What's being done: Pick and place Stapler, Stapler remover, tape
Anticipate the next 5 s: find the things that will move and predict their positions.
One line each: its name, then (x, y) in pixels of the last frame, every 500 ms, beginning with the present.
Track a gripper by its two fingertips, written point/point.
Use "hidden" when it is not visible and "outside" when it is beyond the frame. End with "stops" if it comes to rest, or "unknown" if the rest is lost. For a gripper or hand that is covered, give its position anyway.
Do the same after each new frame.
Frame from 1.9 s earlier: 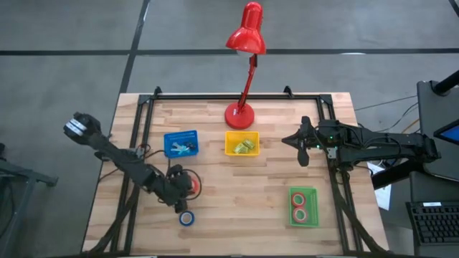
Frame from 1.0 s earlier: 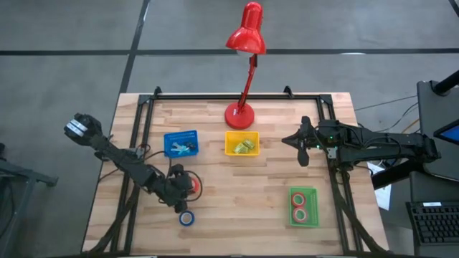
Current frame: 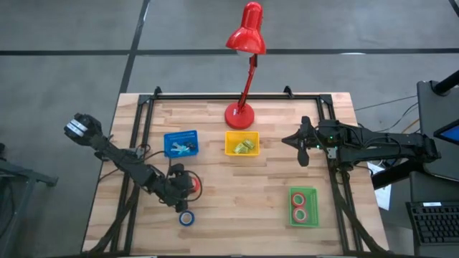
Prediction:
red tape roll: (192, 185) (207, 188) (224, 193) (228, 185) (229, 181) (229, 180) (230, 176) (230, 175) (231, 175) (235, 176) (266, 199)
robot's left gripper: (195, 189)/(196, 192) (209, 192)/(209, 195) (224, 199)/(223, 202) (228, 190)/(226, 193) (231, 182)/(230, 185) (231, 182)/(229, 185) (231, 178)/(230, 181) (231, 179)/(231, 182) (232, 179)/(231, 183) (232, 180)/(229, 188) (229, 195)/(226, 202)
robot's right gripper: (282, 141)/(282, 141) (282, 141)/(282, 141) (277, 138)/(277, 137) (261, 161)/(260, 160) (244, 171)/(243, 161) (235, 177)/(234, 166) (235, 178)/(234, 167) (234, 173)/(234, 164) (234, 169)/(234, 168) (237, 169)/(237, 168) (265, 189)/(265, 188)

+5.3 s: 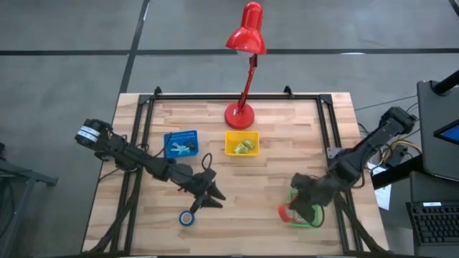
red tape roll: (285, 213) (303, 213) (300, 213) (298, 213) (298, 214) (298, 214) (298, 214) hidden hidden hidden hidden
blue tape roll: (186, 219) (186, 219) (186, 219) (186, 219) (186, 219) (186, 219) (186, 219) (186, 219) (186, 219) (198, 213) (210, 207)
robot's left gripper: (225, 199)/(223, 206) (219, 209)/(216, 215) (219, 209)/(216, 215) (219, 208)/(216, 215) (218, 210)/(215, 216) (206, 218)/(205, 224) (187, 210)/(187, 218) (186, 208)/(186, 216) (188, 207)/(188, 215) (198, 205)/(198, 207) (221, 191)/(222, 194)
robot's right gripper: (288, 208)/(288, 207) (313, 205)/(314, 205) (307, 212)/(308, 211) (303, 209)/(304, 208) (302, 210)/(302, 210) (301, 212)/(305, 208) (288, 206)/(290, 201) (285, 204)/(287, 199) (278, 202)/(280, 196) (262, 207)/(263, 201) (245, 221)/(245, 214)

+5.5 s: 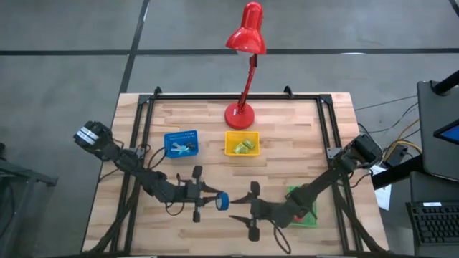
blue tape roll: (222, 201) (222, 203) (222, 203) (225, 202) (242, 199) (276, 192) hidden hidden hidden hidden hidden
robot's right gripper: (230, 215)/(231, 203) (226, 214)/(227, 202) (223, 214)/(222, 206) (222, 211)/(222, 209) (233, 208)/(233, 206) (277, 198)/(278, 197) (293, 201)/(294, 200) (294, 205)/(296, 204) (294, 206)/(296, 203) (296, 207)/(300, 201) (279, 198)/(281, 194)

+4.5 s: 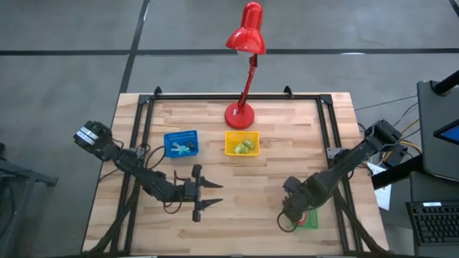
robot's left gripper: (223, 186)/(223, 198) (223, 187)/(223, 198) (222, 188)/(223, 199) (222, 188)/(223, 198) (220, 199)/(220, 200) (215, 182)/(215, 183) (195, 171)/(195, 172) (190, 171)/(190, 171) (189, 166)/(189, 166) (185, 165)/(185, 166) (183, 165)/(183, 165)
robot's right gripper: (296, 207)/(300, 201) (279, 198)/(281, 194) (292, 200)/(292, 200) (294, 198)/(294, 198) (266, 189)/(266, 189) (257, 193)/(257, 193) (277, 180)/(277, 180) (289, 173)/(289, 173) stops

